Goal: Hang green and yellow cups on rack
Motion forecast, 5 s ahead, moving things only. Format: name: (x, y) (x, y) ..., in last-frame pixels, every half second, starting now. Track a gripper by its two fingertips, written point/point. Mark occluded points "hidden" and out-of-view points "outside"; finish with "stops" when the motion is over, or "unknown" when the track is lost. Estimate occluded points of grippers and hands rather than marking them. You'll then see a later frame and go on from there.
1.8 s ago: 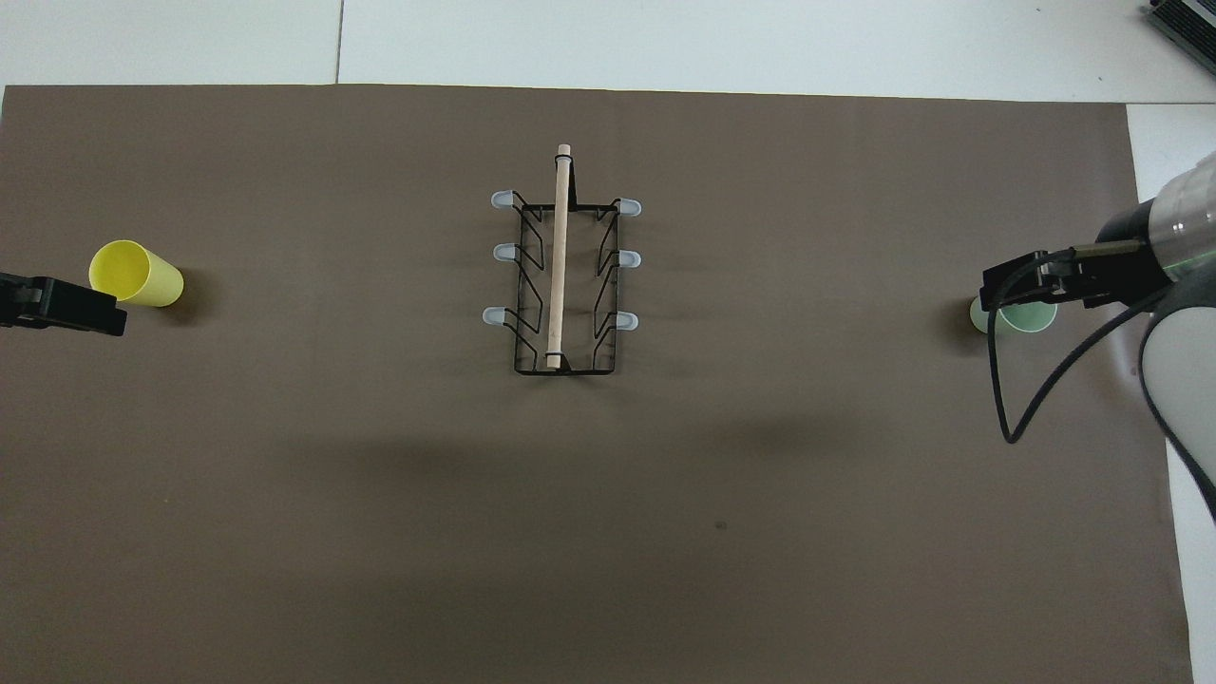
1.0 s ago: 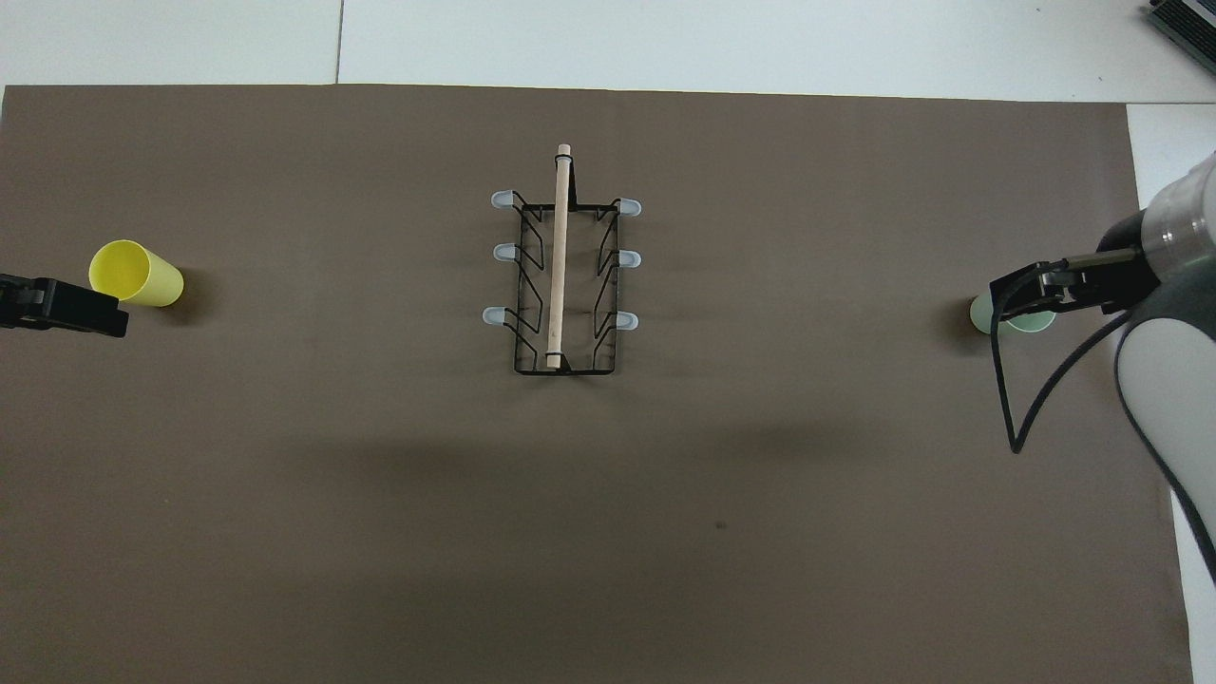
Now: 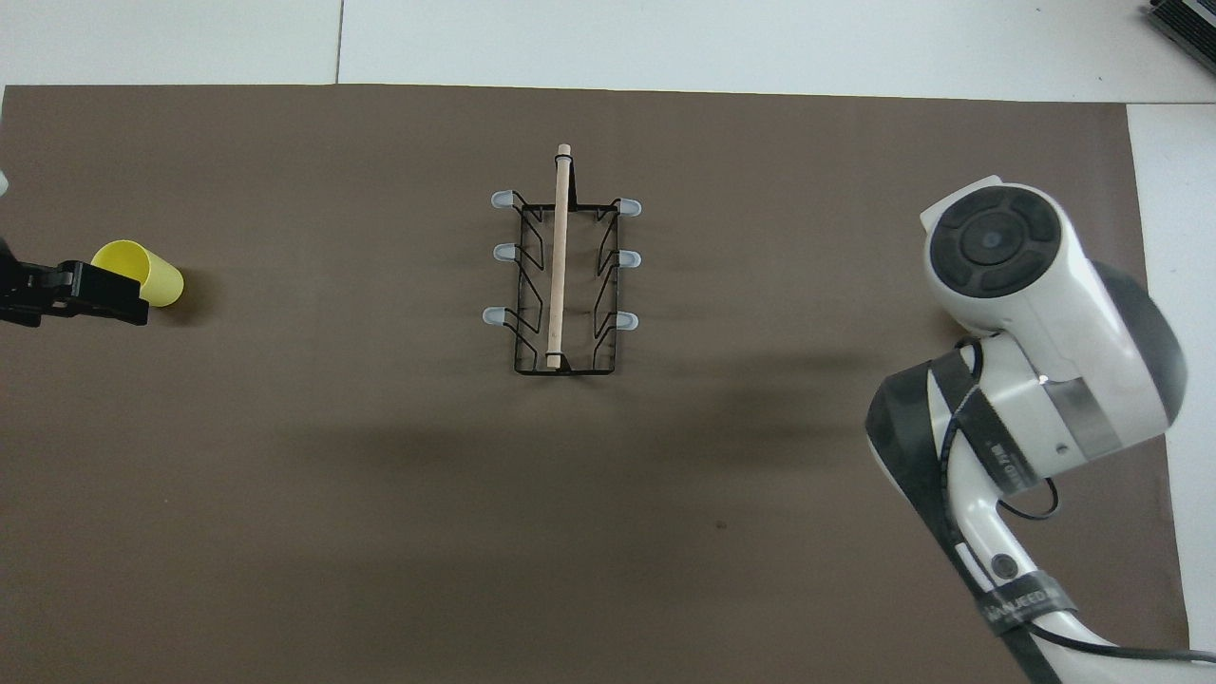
yellow cup: (137, 274) (137, 274) (137, 274) (137, 274) (137, 274) (137, 274) (137, 274) (139, 269) (165, 253) (169, 220) (176, 206)
robot's left gripper: (135, 312)/(34, 315) (119, 248)/(28, 271) (116, 210)/(40, 251) (118, 206)/(73, 268) (82, 219)/(67, 287) (81, 250)/(90, 314) (109, 269)/(138, 324) (131, 247)/(166, 300) (165, 230)/(195, 283) (180, 193)/(196, 243) (183, 170)/(187, 226)
robot's right gripper: (1037, 274)/(1005, 353) (1050, 271)/(1025, 349) (999, 255)/(1015, 332) (974, 275)/(990, 344) (969, 289)/(980, 354) (965, 286)/(986, 348) (986, 270)/(1016, 328) (999, 263)/(1032, 320) (1007, 270)/(1034, 309) stops

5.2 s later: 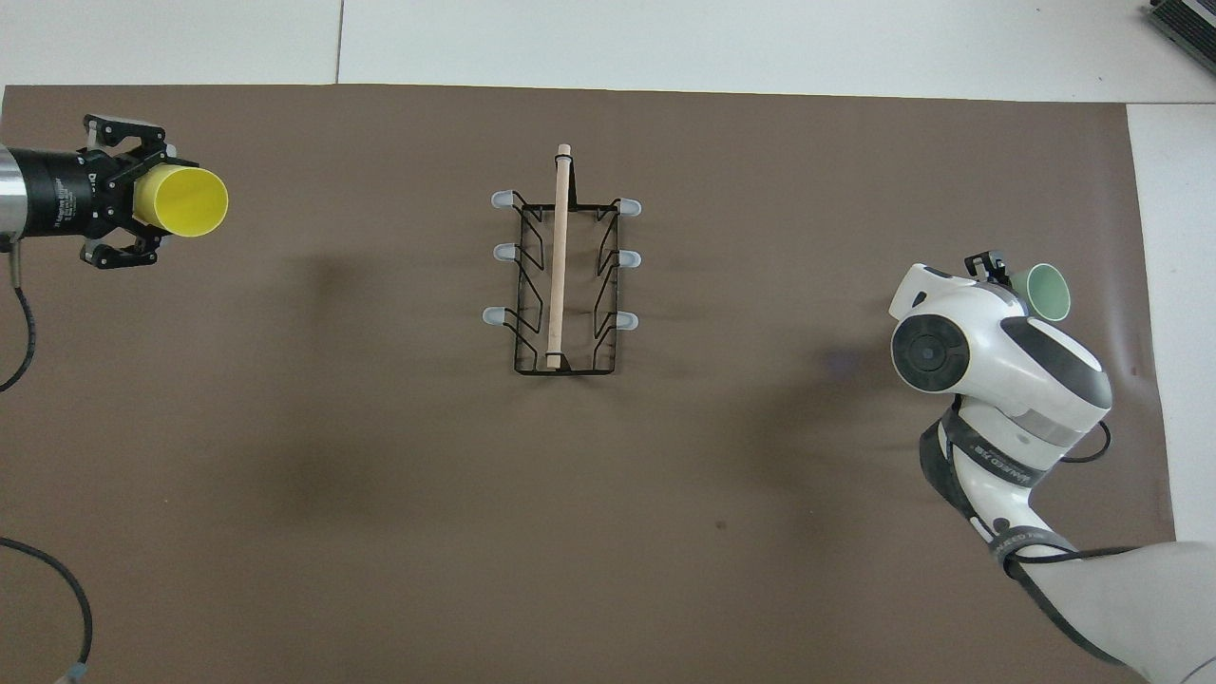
yellow cup: (180, 201) (236, 218) (340, 222) (425, 256) (458, 279) (470, 288) (490, 312) (511, 327) stops
green cup: (1032, 295) hidden (961, 329) (931, 329) (925, 313) (880, 286) (718, 286) (647, 302) (628, 305) (611, 313) (606, 322)
robot's left gripper: (191, 163)/(187, 220) (256, 178)/(219, 224) (364, 199)/(314, 228) (460, 237)/(406, 251) (498, 265)/(447, 275) (506, 266)/(457, 276) (524, 293)/(479, 305) (544, 310)/(477, 328) (501, 279)/(424, 300) (394, 259)/(307, 270) (261, 275)/(170, 267)
robot's right gripper: (1008, 275)/(1024, 320) (1008, 301)/(1006, 353) (963, 306)/(947, 360) (910, 306)/(899, 362) (918, 294)/(907, 356) (856, 249)/(833, 312) (698, 248)/(669, 302) (639, 264)/(607, 314) (623, 271)/(592, 317) (599, 284)/(570, 329) (599, 291)/(570, 335)

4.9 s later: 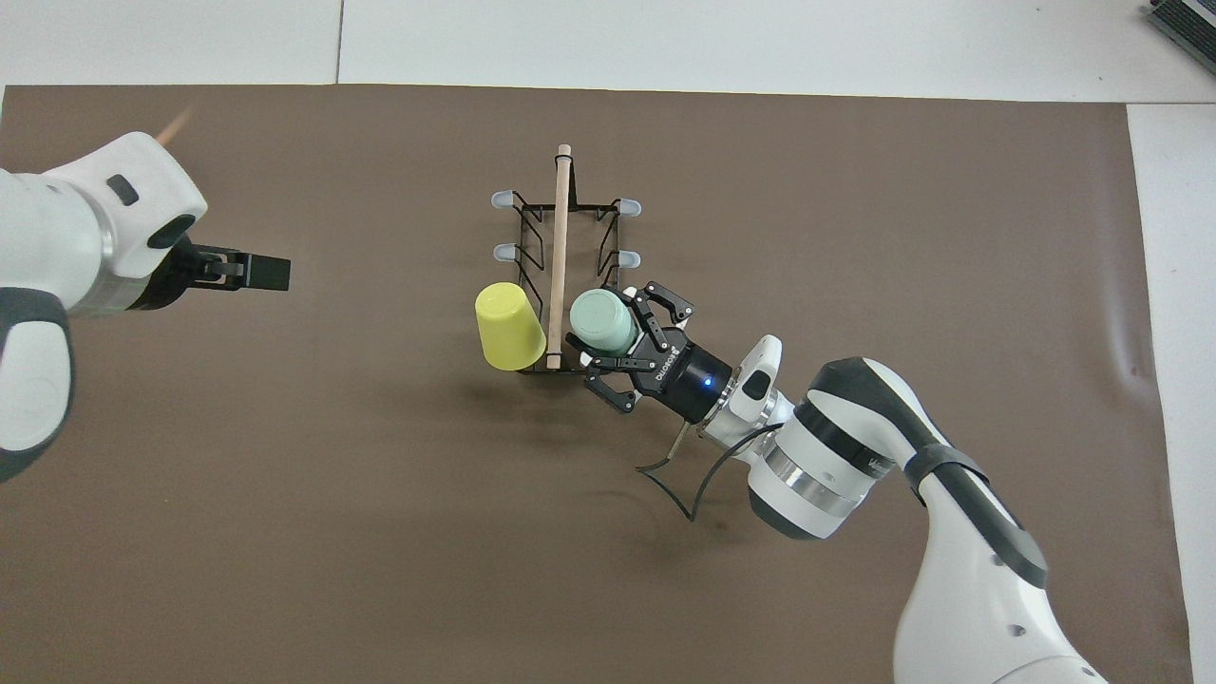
robot's left gripper: (275, 274)/(185, 266) (159, 288)/(61, 270) (126, 309)/(25, 290) (114, 320)/(12, 310) stops
robot's right gripper: (598, 290)/(569, 335) (611, 297)/(582, 339) (626, 295)/(585, 355) (650, 295)/(615, 356) (722, 286)/(698, 354) (845, 285)/(831, 357) (940, 293)/(939, 368) (1077, 324)/(1078, 406) (1044, 336)/(1026, 410) (1027, 329)/(984, 395) (1015, 323)/(951, 377)

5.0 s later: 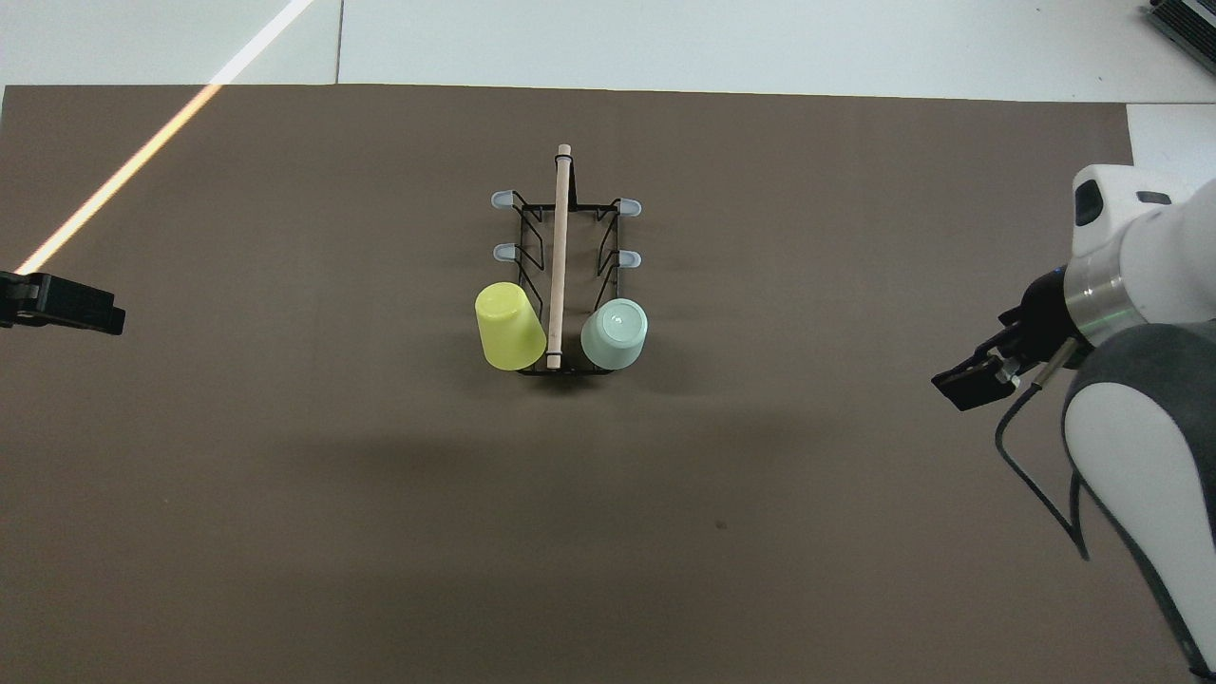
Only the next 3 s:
robot's right gripper: (1008, 325)/(945, 382) (1045, 287)/(972, 330) (1084, 296)/(1001, 323) (1090, 308)/(1003, 329) (1077, 308)/(990, 327) stops

